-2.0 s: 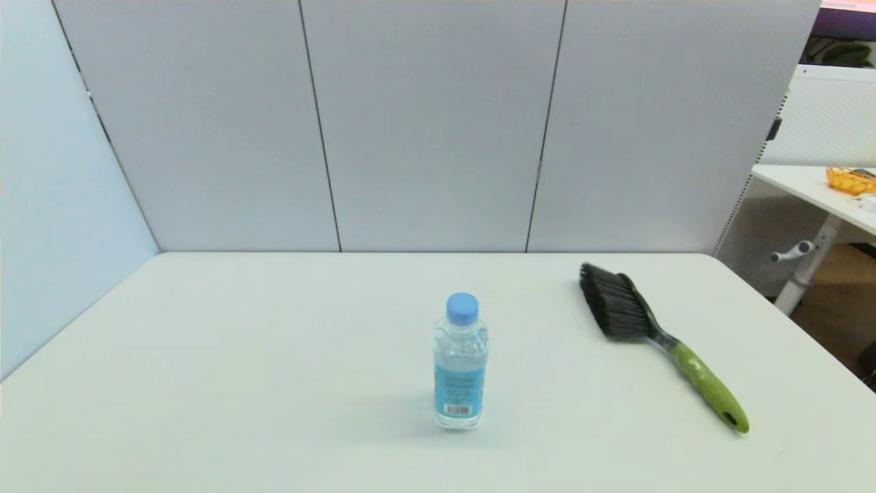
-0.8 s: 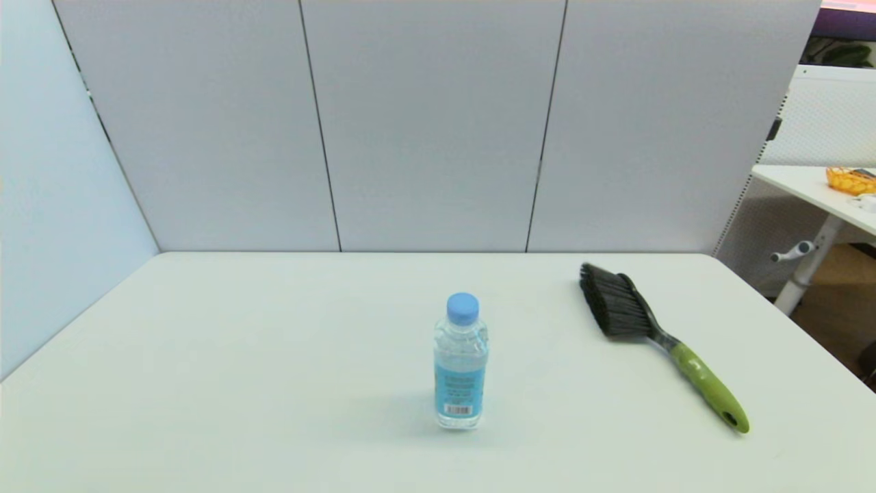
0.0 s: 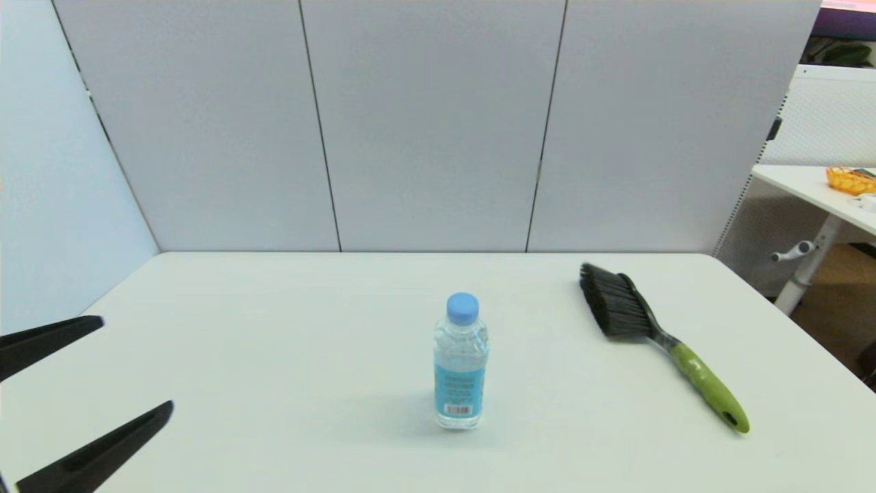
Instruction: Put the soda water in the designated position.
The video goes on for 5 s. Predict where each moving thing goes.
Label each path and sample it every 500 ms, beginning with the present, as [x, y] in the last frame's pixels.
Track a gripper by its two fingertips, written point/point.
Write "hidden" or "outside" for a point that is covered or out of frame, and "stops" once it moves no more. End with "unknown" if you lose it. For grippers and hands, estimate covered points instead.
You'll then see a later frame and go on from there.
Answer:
clear soda water bottle with blue cap: [460, 363] [460, 363] [460, 363] [460, 363] [460, 363] [460, 363] [460, 363] [464, 358] [462, 350] [459, 342] [486, 289]
black robot gripper: [103, 320]/[172, 405] [296, 304]/[347, 384] [385, 311]/[438, 382] [420, 327]/[475, 395] [436, 321]/[492, 383] [446, 312]/[501, 367] [453, 307]/[511, 357] [458, 305]/[514, 354] [457, 306]/[506, 345] [456, 308]/[495, 333] [482, 258]/[523, 280]

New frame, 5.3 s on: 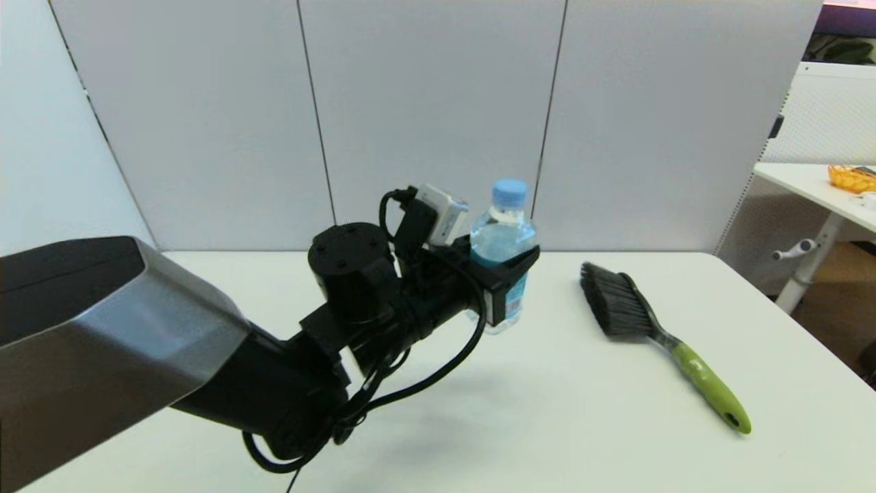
clear soda water bottle with blue cap: [502, 259] [552, 248] [573, 259] [574, 270] [570, 273] stops
black robot gripper: [497, 230]/[539, 249] [548, 225]/[589, 240] [572, 237]/[608, 252] [576, 244]/[610, 260] [572, 245]/[606, 260] [566, 243]/[599, 258] [564, 245]/[597, 260] [560, 242]/[597, 261] [555, 238]/[600, 263] [532, 248]/[584, 281] [423, 272]/[480, 319]

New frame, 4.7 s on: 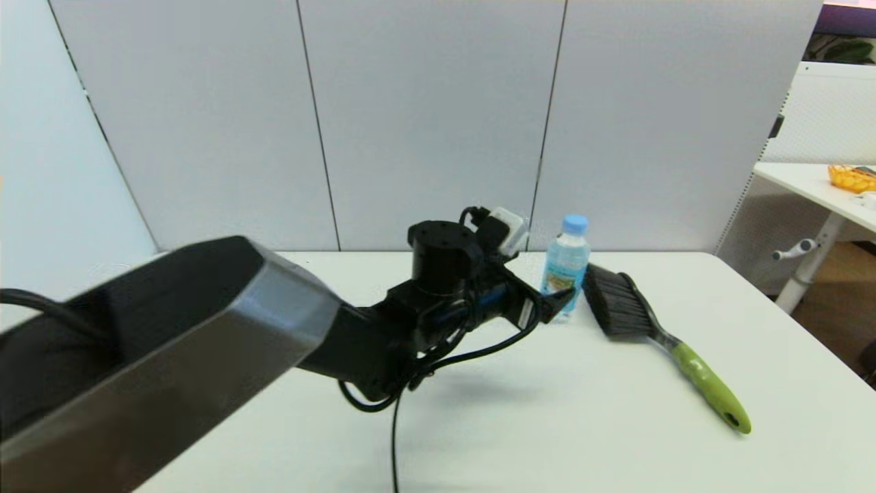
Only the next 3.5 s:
black robot gripper: [521, 255]/[575, 290] [374, 280]/[433, 333] [139, 328]/[214, 375] [81, 434]/[158, 454] outside outside outside outside

